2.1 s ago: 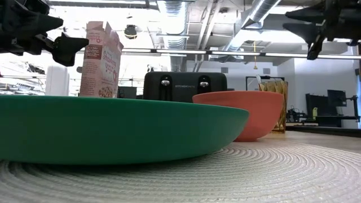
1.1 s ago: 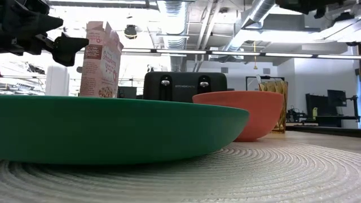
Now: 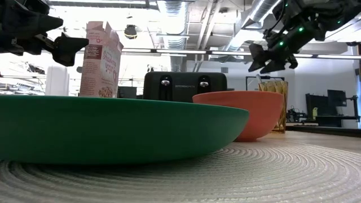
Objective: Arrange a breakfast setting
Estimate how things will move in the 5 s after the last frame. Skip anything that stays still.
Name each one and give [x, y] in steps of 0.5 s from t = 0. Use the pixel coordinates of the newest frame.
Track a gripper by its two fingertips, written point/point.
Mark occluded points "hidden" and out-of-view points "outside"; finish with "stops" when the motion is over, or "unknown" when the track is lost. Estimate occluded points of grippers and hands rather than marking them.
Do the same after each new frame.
spoon with teal patterned handle: [270, 103] [270, 103] [270, 103] [270, 103] [268, 94] [270, 75] [271, 60] [280, 45] [297, 30] [313, 15] [322, 13]
robot's right gripper: [249, 69]/[260, 72] [249, 80]/[261, 83] [253, 82]/[259, 83] [255, 82]/[258, 83] [257, 70]/[260, 71] [265, 49]/[268, 51] [274, 34]/[277, 36] [265, 23]/[266, 27] [263, 12]/[263, 17] [268, 2]/[267, 10] [265, 6]/[266, 14]

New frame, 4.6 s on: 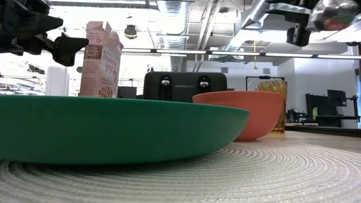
spoon with teal patterned handle: [316, 12] [323, 13] [331, 14] [333, 14] [326, 14] [320, 14] [310, 33] [315, 59] [318, 66] [310, 78] [309, 92]
green plate: [107, 129] [107, 129] [107, 129] [107, 129] [107, 129] [107, 129] [107, 129] [107, 129] [107, 129] [109, 129] [115, 129]
robot's right gripper: [268, 3]/[267, 10] [266, 8]/[268, 17] [277, 27]/[281, 36] [289, 42]/[296, 50] [285, 35]/[292, 43] [251, 6]/[253, 16] outside outside outside [327, 27]/[304, 28] [334, 80]/[311, 77]

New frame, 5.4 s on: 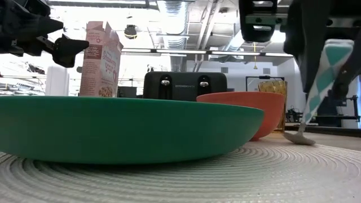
spoon with teal patterned handle: [315, 99] [304, 146] [304, 150] stops
robot's right gripper: [338, 89]/[311, 85] [345, 86]/[300, 79] [320, 25]/[275, 22] [322, 16]/[293, 26] [316, 41]/[312, 49] outside outside outside outside outside outside

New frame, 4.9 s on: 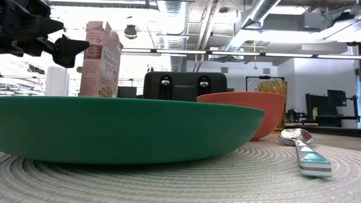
dark red apple: hidden hidden [320, 2] [259, 4] [223, 14] [205, 29] [201, 47] [200, 64] [200, 80] [200, 97] [197, 106]
robot's right gripper: outside outside outside/[313, 12] outside/[253, 14] outside/[225, 27] [201, 14]/[205, 42] [203, 32]/[201, 57] [208, 45]/[203, 69] [214, 61]/[209, 85] [213, 67]/[210, 92] [209, 61]/[208, 88]

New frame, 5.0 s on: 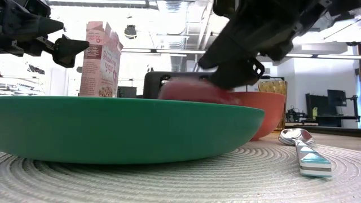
dark red apple: [197, 106] [196, 107] [207, 108] [201, 108] stops
bagel half: hidden hidden hidden hidden hidden hidden hidden hidden hidden [207, 79] [202, 54]
robot's right gripper: [209, 61]/[208, 88] [187, 6]/[195, 39] [197, 22]/[208, 42] [206, 40]/[219, 52] [201, 66]/[217, 72] [200, 77]/[216, 81] [201, 80]/[214, 83] [204, 81]/[211, 82] [208, 82]/[211, 82] [207, 68]/[210, 69] [203, 44]/[206, 45]

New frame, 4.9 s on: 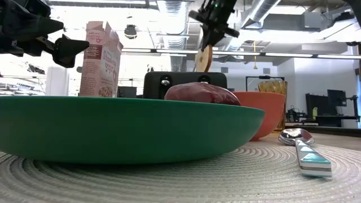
bagel half: [204, 60] [195, 33] [197, 2] hidden hidden hidden [194, 24] [169, 37] [148, 43] [137, 53] [135, 60]
robot's right gripper: [204, 49]/[207, 50] [197, 19]/[199, 22] outside outside outside outside/[235, 3] [206, 12]/[205, 18] [188, 23]/[187, 30] [172, 34]/[171, 42] [163, 41]/[163, 49] [158, 42]/[159, 53]

